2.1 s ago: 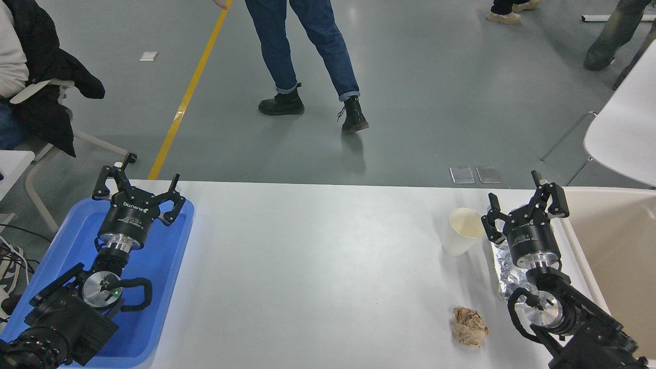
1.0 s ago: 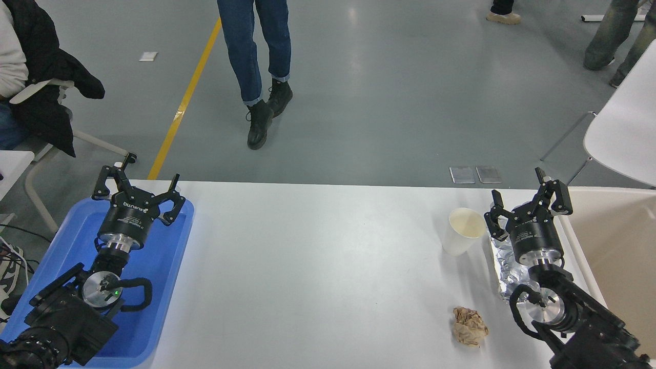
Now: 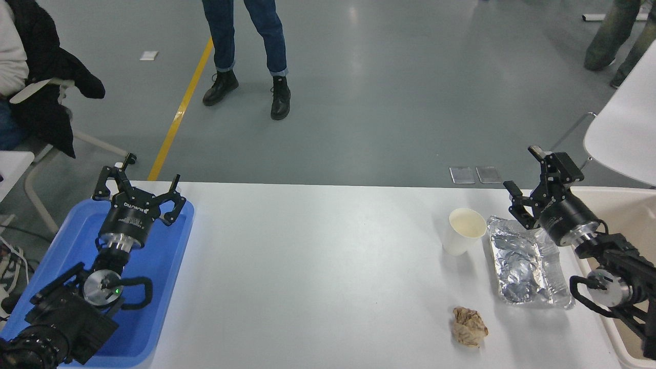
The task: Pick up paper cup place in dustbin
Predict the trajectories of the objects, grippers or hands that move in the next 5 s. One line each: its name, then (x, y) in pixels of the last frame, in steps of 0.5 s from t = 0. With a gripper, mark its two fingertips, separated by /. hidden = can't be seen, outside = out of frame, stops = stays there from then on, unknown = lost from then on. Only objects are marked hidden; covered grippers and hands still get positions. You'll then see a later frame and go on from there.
robot's right gripper: (528, 149)/(505, 182) (511, 161)/(517, 194) (505, 193)/(540, 219) (525, 166)/(581, 171) (512, 159)/(569, 156) (500, 174)/(554, 172) (475, 193)/(520, 195) (472, 213)/(513, 219) (472, 225)/(507, 230) (481, 232)/(481, 232) (478, 234)/(478, 234)

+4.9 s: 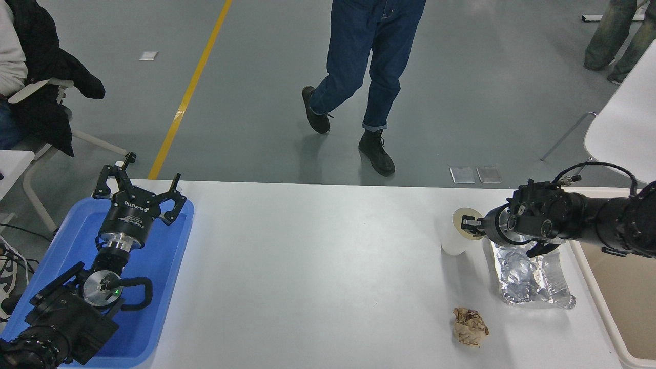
white paper cup: (462, 232) (469, 231) (481, 205) (508, 148) (580, 171) hidden hidden hidden hidden hidden hidden
robot's right gripper: (478, 234)/(478, 234) (485, 235)/(485, 235) (500, 208)/(500, 208) (531, 143)/(531, 143) (595, 167)/(595, 167) outside outside outside outside outside (640, 226)/outside

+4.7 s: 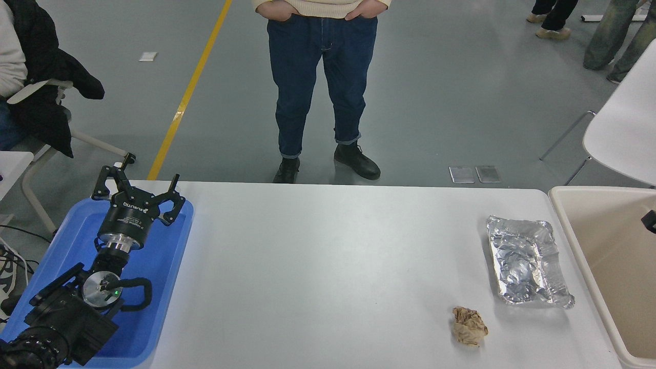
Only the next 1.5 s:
robot's right gripper: outside (638, 240)/outside (600, 264)/(655, 292) (595, 278)/outside

